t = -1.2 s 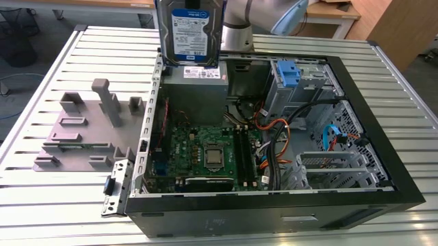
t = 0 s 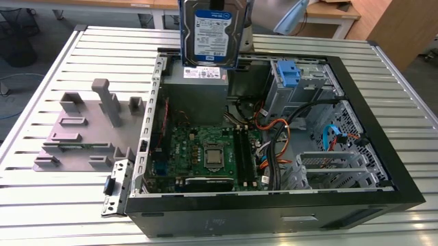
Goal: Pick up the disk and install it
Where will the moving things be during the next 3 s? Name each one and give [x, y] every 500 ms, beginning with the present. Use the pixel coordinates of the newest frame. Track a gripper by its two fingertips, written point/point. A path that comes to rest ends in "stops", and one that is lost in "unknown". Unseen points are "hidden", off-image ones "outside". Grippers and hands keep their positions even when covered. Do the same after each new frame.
hard disk in blue caddy: [213, 33] [221, 33] [230, 33] [239, 33] [245, 32] stops
gripper: [202, 5]/[202, 14] [212, 5]/[213, 14] [221, 4]/[223, 13] [231, 4]/[232, 13] [238, 3]/[240, 12] outside/[241, 8] outside/[241, 8]

